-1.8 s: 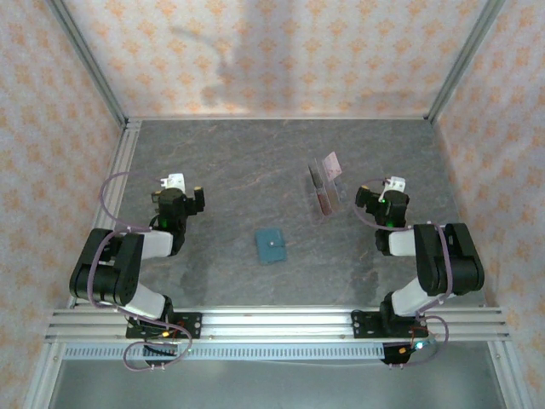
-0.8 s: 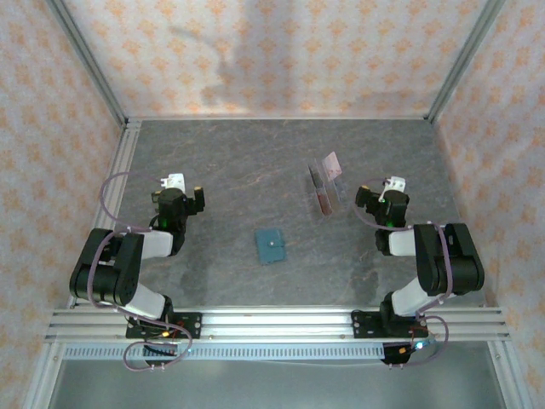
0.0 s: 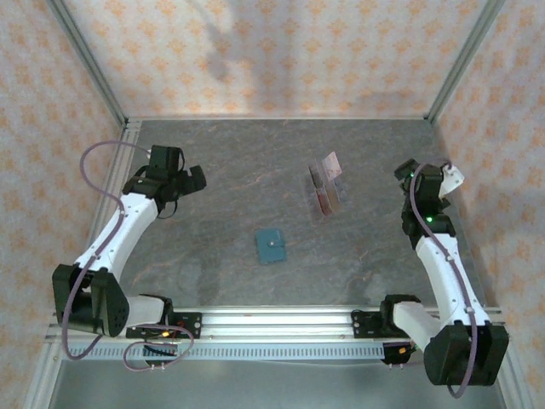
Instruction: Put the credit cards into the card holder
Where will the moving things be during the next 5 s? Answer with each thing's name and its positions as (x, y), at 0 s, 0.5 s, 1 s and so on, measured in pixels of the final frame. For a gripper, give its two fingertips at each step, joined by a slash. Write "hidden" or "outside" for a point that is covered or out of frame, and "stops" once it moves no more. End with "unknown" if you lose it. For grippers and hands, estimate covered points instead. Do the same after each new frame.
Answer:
teal card holder wallet: (271, 245) (271, 245) (271, 245) (271, 245) (271, 245) (271, 245) (281, 249) (285, 251) stops
robot's left gripper: (166, 187)/(197, 177) (231, 227)/(244, 222) (246, 237)/(255, 233) (248, 238)/(256, 234) (248, 238)/(256, 235) (248, 238)/(255, 236) (247, 239)/(253, 237) (253, 239)/(258, 238) (275, 232)/(275, 232) (278, 238)/(278, 238) (278, 238)/(278, 238)
robot's right gripper: (413, 166)/(435, 192) (319, 200)/(345, 205) (276, 234)/(292, 233) (267, 239)/(282, 238) (267, 243)/(280, 242) (271, 241)/(272, 241) (278, 245)/(278, 244) (286, 246)/(286, 246) (285, 247)/(285, 247) (286, 246)/(287, 246) (307, 248)/(307, 248)

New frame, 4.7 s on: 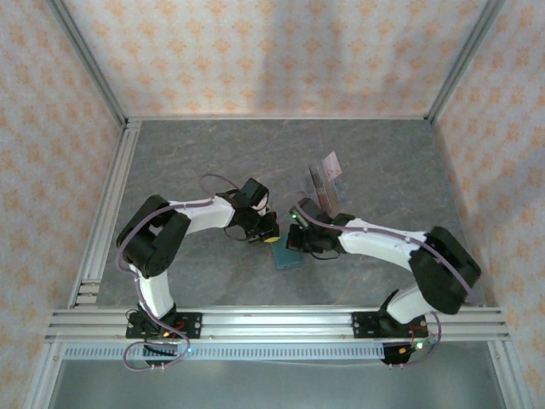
robot's left gripper: (278, 238)/(278, 238) (277, 238)/(277, 238) (278, 238)/(278, 238) (278, 238)/(278, 238) (278, 239)/(278, 239) (278, 239)/(278, 239) (278, 238)/(282, 237) (268, 249)/(269, 248) (268, 254)/(268, 254) stops
robot's right gripper: (292, 242)/(292, 242) (302, 247)/(307, 248) (279, 244)/(291, 244) (282, 247)/(292, 245) (288, 245)/(288, 245) (304, 248)/(304, 248) (318, 237)/(325, 239) (286, 244)/(293, 245) (284, 245)/(292, 247) stops

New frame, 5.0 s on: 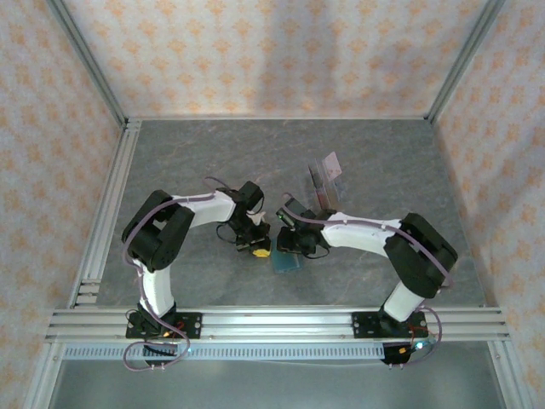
teal card holder wallet: (285, 255) (285, 256) (290, 256) (302, 251) (297, 251) (288, 252) (282, 257) (280, 257) (286, 249) stops
robot's left gripper: (269, 254)/(269, 254) (270, 255)/(270, 255) (270, 255)/(270, 255) (271, 250)/(273, 250) (248, 241)/(250, 240) (234, 243)/(237, 242) (232, 243)/(237, 242) (253, 249)/(253, 249) (262, 250)/(262, 250) (265, 258)/(265, 258) (265, 258)/(265, 258)
robot's right gripper: (282, 246)/(292, 247) (280, 240)/(289, 243) (273, 244)/(280, 247) (299, 240)/(299, 240) (280, 240)/(281, 240) (262, 252)/(276, 250) (254, 251)/(273, 254) (259, 247)/(271, 252) (273, 240)/(280, 243) (276, 232)/(284, 236) (289, 229)/(297, 230)

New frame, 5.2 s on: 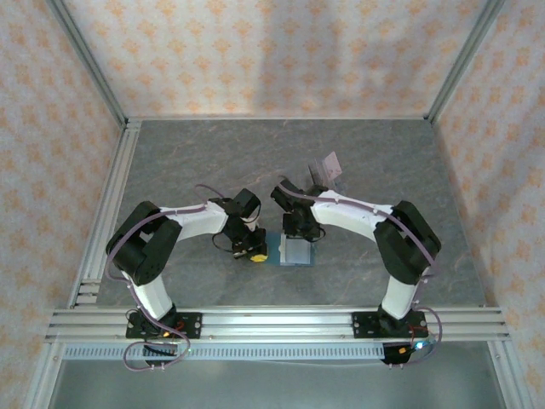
robot's left gripper: (265, 258)/(265, 258) (265, 258)/(265, 258) (265, 258)/(265, 258) (265, 258)/(265, 258) (265, 258)/(265, 258) (256, 257)/(259, 256) (250, 253)/(256, 251) (242, 246)/(250, 243) (248, 252)/(253, 250) (262, 248)/(263, 248) (256, 262)/(257, 262)
robot's right gripper: (294, 235)/(302, 235) (296, 240)/(304, 240) (298, 239)/(298, 239) (279, 237)/(284, 237) (270, 241)/(285, 244) (263, 237)/(280, 242) (254, 224)/(270, 231) (239, 210)/(255, 216) (281, 221)/(287, 223) (289, 230)/(298, 231) (287, 238)/(296, 239)

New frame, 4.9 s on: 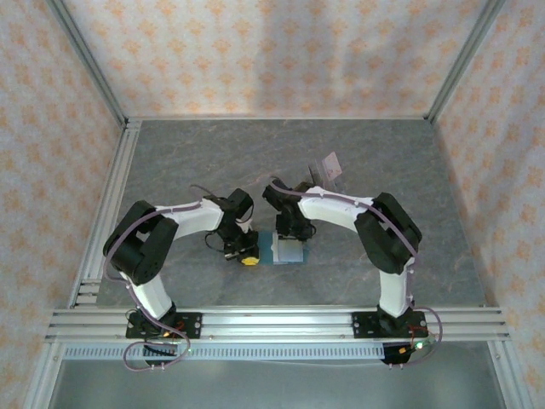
robot's left gripper: (256, 262)/(257, 261) (256, 262)/(257, 262) (257, 262)/(258, 262) (257, 263)/(258, 262) (257, 263)/(258, 262) (258, 264)/(259, 264) (257, 264)/(258, 264) (253, 259)/(256, 258) (247, 259)/(249, 258) (249, 254)/(249, 254) (255, 260)/(255, 260)
robot's right gripper: (287, 238)/(297, 238) (289, 239)/(289, 239) (275, 235)/(276, 235) (262, 239)/(274, 242) (261, 243)/(276, 248) (263, 245)/(280, 250) (261, 244)/(279, 250) (256, 236)/(274, 242) (250, 230)/(268, 236) (250, 223)/(268, 229) (259, 221)/(278, 228)

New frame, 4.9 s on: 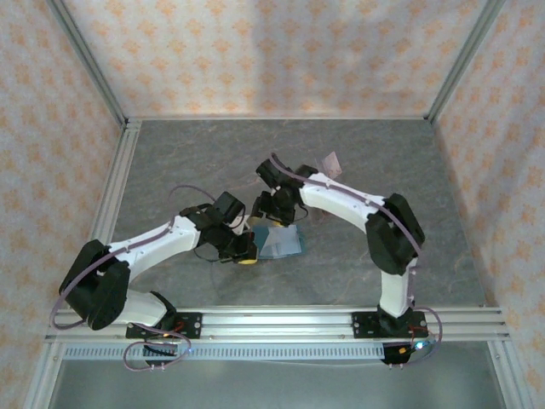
robot's left gripper: (256, 259)/(256, 259) (250, 264)/(250, 264) (248, 256)/(248, 256) (244, 252)/(244, 252) (241, 253)/(241, 253) (248, 248)/(248, 248) (266, 242)/(266, 242) (273, 230)/(273, 230) (253, 208)/(255, 208) (249, 216)/(264, 213) (255, 226)/(262, 225)
robot's right gripper: (257, 217)/(274, 223) (256, 228)/(276, 237) (254, 241)/(276, 250) (243, 224)/(264, 230) (248, 224)/(269, 227) (272, 233)/(285, 237) (287, 237)/(288, 237) (288, 237)/(288, 238) stops

